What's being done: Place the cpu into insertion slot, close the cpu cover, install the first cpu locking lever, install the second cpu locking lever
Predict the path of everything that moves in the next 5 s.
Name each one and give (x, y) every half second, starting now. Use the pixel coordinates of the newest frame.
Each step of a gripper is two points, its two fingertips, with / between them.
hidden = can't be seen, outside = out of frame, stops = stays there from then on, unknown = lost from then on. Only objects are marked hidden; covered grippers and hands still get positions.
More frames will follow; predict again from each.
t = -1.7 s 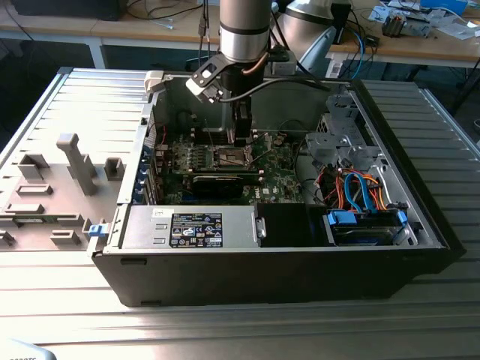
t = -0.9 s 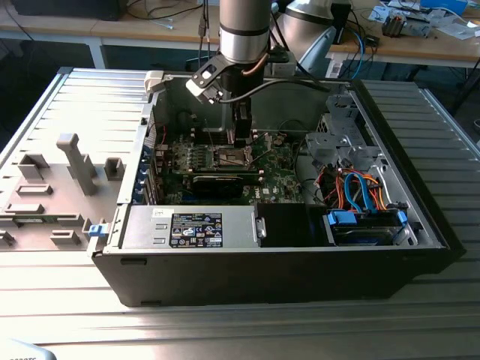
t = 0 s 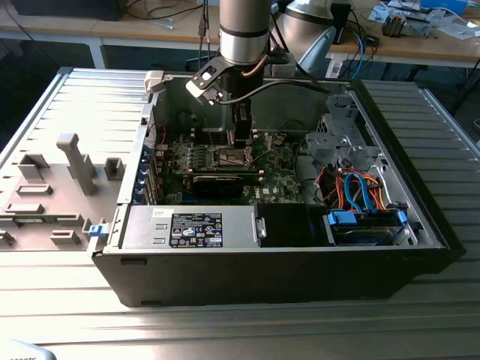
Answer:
square silver cpu: (239, 142) (239, 144) (239, 144) (239, 145) (239, 146) (238, 147) (236, 149) (234, 151) (232, 153) stops
gripper: (239, 147)/(237, 133) (239, 148)/(237, 134) (239, 149)/(237, 134) (239, 149)/(237, 135) (239, 150)/(237, 136) (238, 152)/(237, 138) (235, 154)/(234, 140) (234, 155)/(233, 141) (232, 157)/(231, 143) (231, 159)/(230, 145) (230, 161)/(230, 147)

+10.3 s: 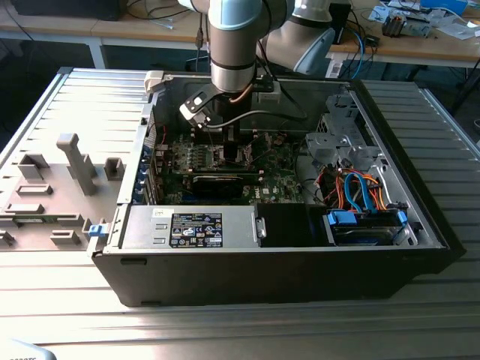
gripper: (230, 163)/(230, 147) (230, 163)/(230, 148) (230, 164)/(230, 148) (230, 163)/(230, 147) (230, 161)/(230, 145) (232, 158)/(232, 146) (232, 155)/(232, 151) stops

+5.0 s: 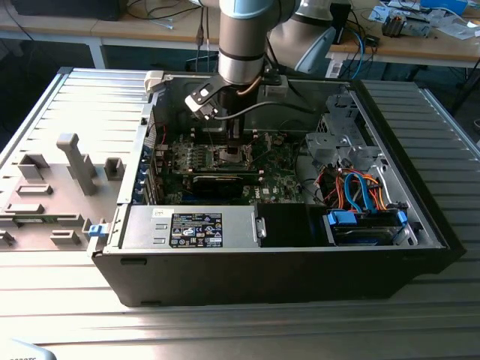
gripper: (232, 152)/(232, 152) (233, 144)/(233, 144) (233, 138)/(233, 138) (234, 132)/(234, 132) (234, 130)/(234, 130) (234, 130)/(234, 130) (234, 130)/(234, 130) (234, 130)/(234, 130) (235, 130)/(235, 130) (240, 128)/(240, 128) (243, 128)/(243, 128)

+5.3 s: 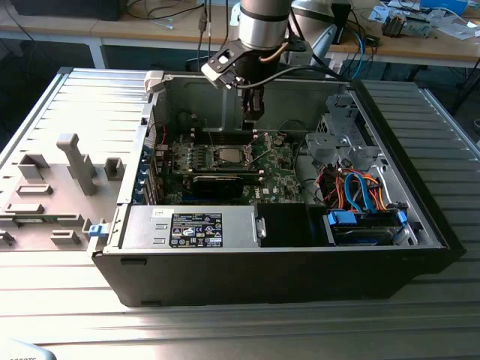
gripper: (247, 129)/(247, 129) (253, 131)/(253, 130) (257, 132)/(257, 132) (258, 132)/(258, 132) (259, 133)/(259, 132) (261, 133)/(261, 133) (268, 135)/(268, 135) (273, 136)/(273, 136) (277, 135)/(277, 135) (280, 138)/(280, 138) (279, 140)/(279, 140)

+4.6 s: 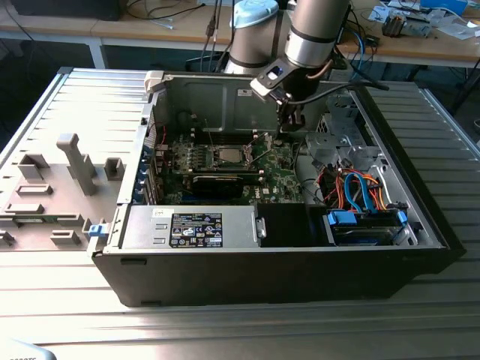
metal cpu cover frame: (259, 148) (252, 149) (246, 151) (240, 153) (234, 155) stops
gripper: (280, 138)/(280, 138) (278, 140)/(278, 139) (268, 140)/(268, 139) (258, 139)/(258, 139) (247, 139)/(247, 139) (234, 144)/(234, 144) (234, 147)/(234, 147) (234, 149)/(234, 148) stops

